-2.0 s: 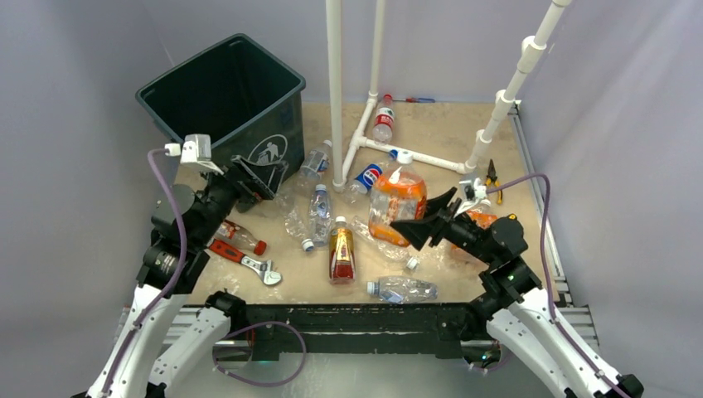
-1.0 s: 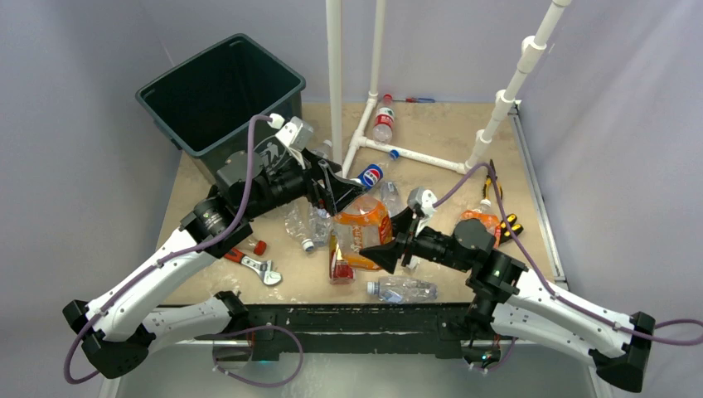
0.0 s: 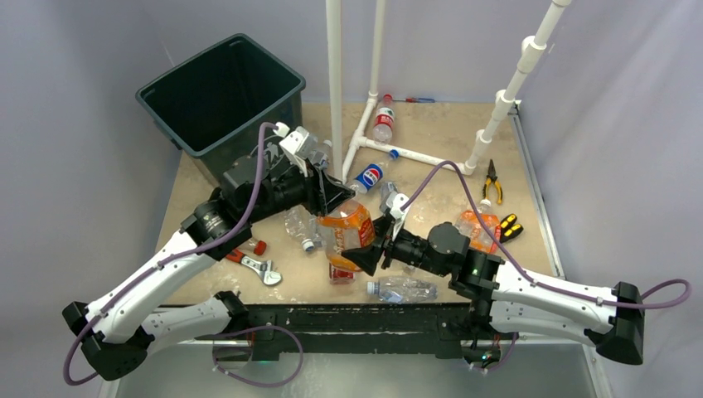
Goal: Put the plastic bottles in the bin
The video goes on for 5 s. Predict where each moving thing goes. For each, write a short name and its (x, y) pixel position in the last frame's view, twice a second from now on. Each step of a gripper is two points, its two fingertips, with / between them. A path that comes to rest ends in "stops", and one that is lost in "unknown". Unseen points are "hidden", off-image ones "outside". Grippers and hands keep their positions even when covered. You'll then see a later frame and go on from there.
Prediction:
large orange-label bottle: (347, 232) (348, 228) (335, 220) (273, 139) (265, 68) (246, 52) hidden hidden hidden hidden hidden
robot's left gripper: (344, 183)/(354, 191) (348, 183)/(355, 189) (329, 173)/(337, 179) (239, 96)/(253, 98) (232, 24)/(249, 21) (193, 12)/(207, 6) (225, 47)/(246, 40) (189, 34)/(227, 10) (197, 68)/(235, 52) (275, 163)/(309, 165) (298, 208)/(332, 217)
robot's right gripper: (342, 250)/(355, 229) (344, 245)/(357, 224) (343, 252)/(358, 221) (363, 253)/(374, 220) (360, 255)/(374, 227) (376, 251)/(390, 229) (382, 248)/(398, 228) (384, 247)/(402, 229) (396, 230)/(416, 220) (377, 219)/(408, 213) (415, 201)/(444, 212)

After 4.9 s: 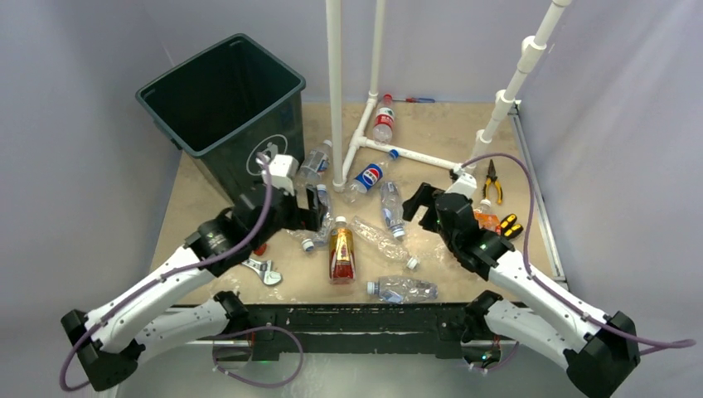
large orange-label bottle: (473, 235) (473, 235) (473, 235) (463, 228) (456, 224) (454, 223) (443, 206) (395, 226) (378, 253) (362, 254) (356, 249)
robot's left gripper: (291, 201)/(325, 208) (321, 222)/(352, 230) (328, 230)/(356, 235) (334, 233)/(361, 238) (339, 240)/(366, 246) (345, 244)/(372, 251) (334, 234)/(363, 240) (290, 198)/(320, 200) (325, 196)/(346, 222) (343, 202)/(356, 232) (344, 206)/(354, 231)
robot's right gripper: (406, 203)/(435, 211) (477, 190)/(501, 216) (489, 212)/(508, 240) (472, 215)/(486, 234) (461, 217)/(479, 240) (456, 217)/(470, 235) (455, 208)/(461, 214) (406, 218)/(410, 213) (391, 244)/(391, 232) (372, 245)/(372, 232) (367, 240)/(367, 227)

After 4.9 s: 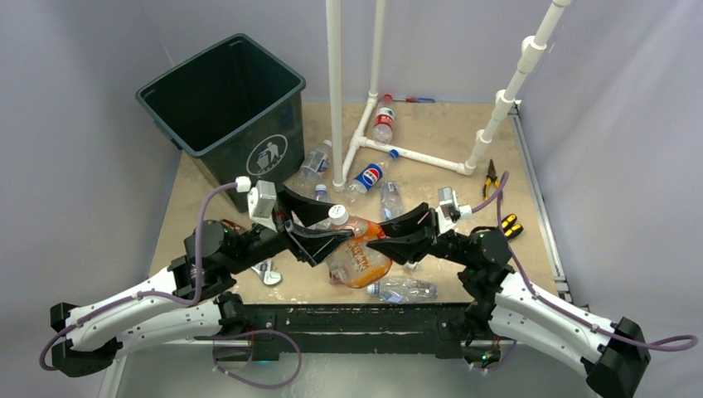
large orange-label bottle: (356, 250) (355, 245) (354, 246) (319, 205) (284, 163) (250, 120) (236, 86) (231, 65) (242, 78) (252, 94) (255, 104)
robot's left gripper: (344, 207)/(354, 230) (340, 203)/(353, 230) (344, 203)/(356, 229) (361, 209)/(365, 221) (321, 182)/(329, 193) (215, 76)/(234, 78) (227, 4)/(244, 2) (182, 10)/(196, 4) (204, 36)/(216, 31) (221, 52)/(247, 44) (192, 52)/(228, 34)
robot's right gripper: (368, 241)/(368, 228) (366, 236)/(367, 223) (365, 238)/(366, 225) (366, 241)/(367, 227) (380, 251)/(384, 218) (394, 234)/(407, 214) (392, 228)/(409, 211) (394, 230)/(412, 211) (390, 234)/(409, 216) (389, 236)/(408, 218) (389, 230)/(410, 214)

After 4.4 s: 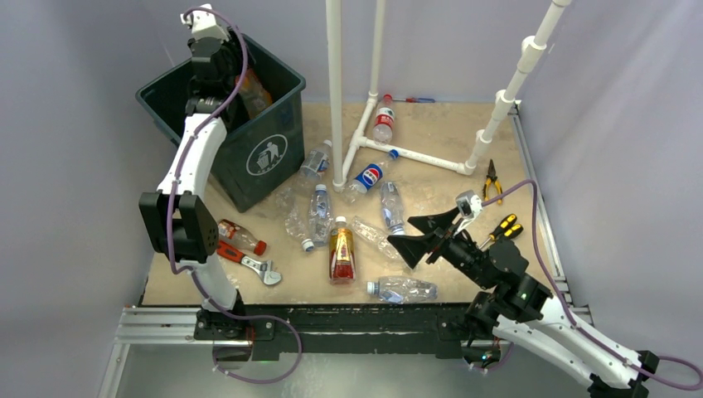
large orange-label bottle: (252, 92) (254, 102) (257, 112) (258, 119) stops
robot's left gripper: (222, 52)/(244, 45) (198, 46)/(234, 30) (203, 153)/(235, 140) (262, 208)/(288, 201) (293, 232)/(319, 231) (301, 239)/(327, 236) (304, 239)/(330, 235) (303, 238)/(328, 234) (303, 237)/(328, 233) (303, 239)/(327, 235) (296, 242)/(321, 238)
robot's right gripper: (388, 236)/(407, 218) (390, 232)/(411, 215) (376, 226)/(404, 219) (376, 236)/(403, 232) (364, 249)/(387, 241) (356, 274)/(379, 261) (366, 301)/(392, 286) (368, 293)/(399, 278) (371, 294)/(401, 279) (371, 289)/(401, 275) (375, 296)/(405, 281)

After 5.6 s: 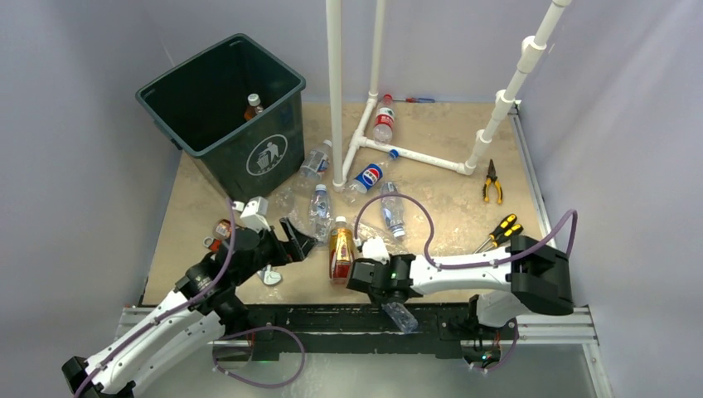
clear bottle with white cap: (393, 309) (379, 293) (370, 283) (360, 273) (352, 265) (347, 263) (345, 263) (339, 265) (336, 265) (330, 259) (321, 249)
robot's left gripper: (291, 244)/(316, 240) (285, 223)/(311, 220) (277, 207)/(302, 209) (316, 207)/(329, 226) (330, 215)/(337, 235) (334, 224)/(338, 235) (337, 226)/(339, 234) (335, 228)/(338, 237) (333, 230)/(336, 237) (327, 224)/(331, 230) (316, 212)/(321, 219)
robot's right gripper: (377, 294)/(392, 287) (360, 274)/(375, 267) (351, 258)/(362, 248) (341, 258)/(349, 245) (332, 260)/(341, 247) (327, 258)/(336, 245) (325, 256)/(333, 244) (319, 259)/(327, 246) (317, 261)/(325, 249) (310, 267)/(329, 240) (316, 269)/(336, 241)

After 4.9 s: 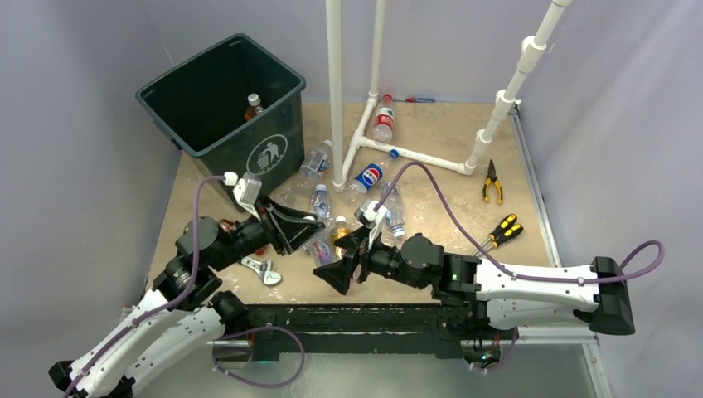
clear bottle with white cap: (323, 252) (310, 228) (293, 196) (272, 118) hidden hidden hidden hidden hidden hidden hidden
robot's left gripper: (319, 216)/(324, 222) (307, 197)/(314, 202) (281, 163)/(292, 167) (229, 76)/(246, 77) (217, 38)/(232, 34) (203, 56)/(216, 51) (206, 78)/(242, 62) (173, 86)/(212, 62) (209, 122)/(247, 107) (267, 171)/(304, 169) (300, 214)/(334, 219)
robot's right gripper: (314, 269)/(334, 242) (326, 266)/(344, 238) (336, 268)/(351, 237) (343, 271)/(357, 240) (342, 268)/(358, 237) (344, 258)/(364, 231) (346, 253)/(368, 226) (342, 250)/(366, 225) (333, 246)/(359, 224) (351, 220)/(380, 214) (363, 237)/(390, 234)

